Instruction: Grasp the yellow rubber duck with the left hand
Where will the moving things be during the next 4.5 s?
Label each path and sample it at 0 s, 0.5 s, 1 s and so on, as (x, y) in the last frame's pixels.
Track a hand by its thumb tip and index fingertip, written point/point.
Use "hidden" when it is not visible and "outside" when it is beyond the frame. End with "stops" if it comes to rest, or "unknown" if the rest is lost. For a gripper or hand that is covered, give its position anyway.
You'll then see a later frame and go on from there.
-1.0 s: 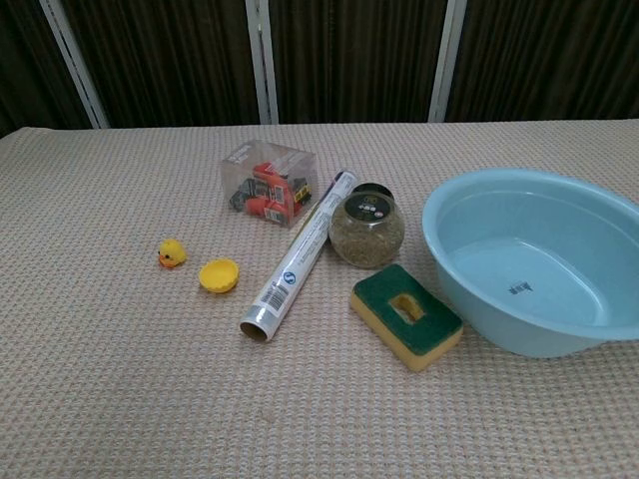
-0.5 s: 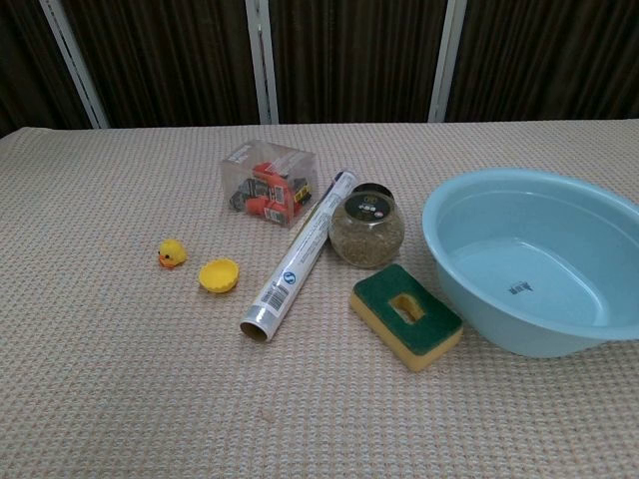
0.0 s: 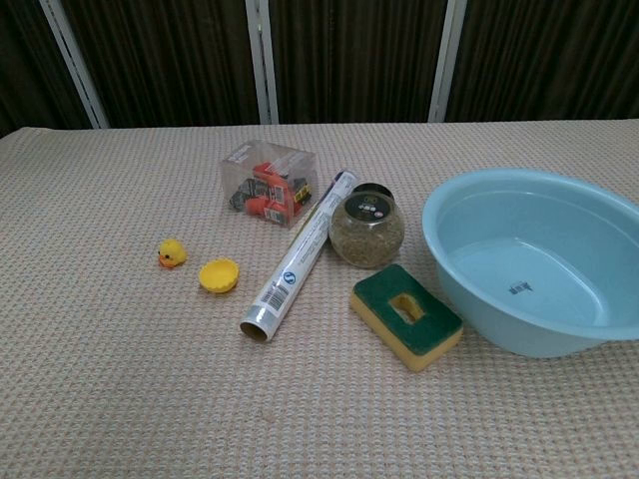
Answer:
yellow rubber duck: (172, 253) (172, 253) (172, 253) (172, 253) (173, 254) (182, 247) (200, 244) (214, 262) (217, 268) (219, 270)
left robot hand: outside outside (90, 253)/(111, 192) (153, 267)/(161, 227) (172, 267)/(177, 240) (184, 257)/(188, 235) (202, 256)/(207, 232) (215, 273)/(223, 243) (215, 274)/(228, 230) (147, 245)/(168, 178)

